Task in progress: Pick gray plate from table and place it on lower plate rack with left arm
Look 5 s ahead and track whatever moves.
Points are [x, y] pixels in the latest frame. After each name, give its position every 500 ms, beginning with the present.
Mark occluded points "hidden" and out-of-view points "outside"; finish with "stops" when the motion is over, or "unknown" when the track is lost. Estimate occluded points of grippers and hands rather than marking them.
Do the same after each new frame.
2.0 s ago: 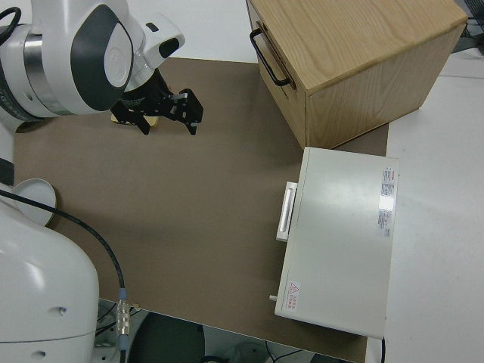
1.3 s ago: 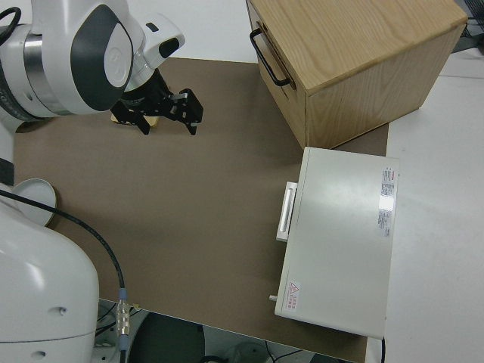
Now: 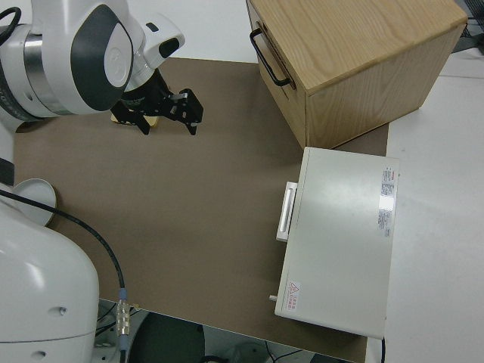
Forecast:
gray plate: [34, 203] [34, 203] [34, 203] [34, 203] [34, 203] [34, 203] [31, 202] [31, 201] [28, 197] [20, 190] hidden

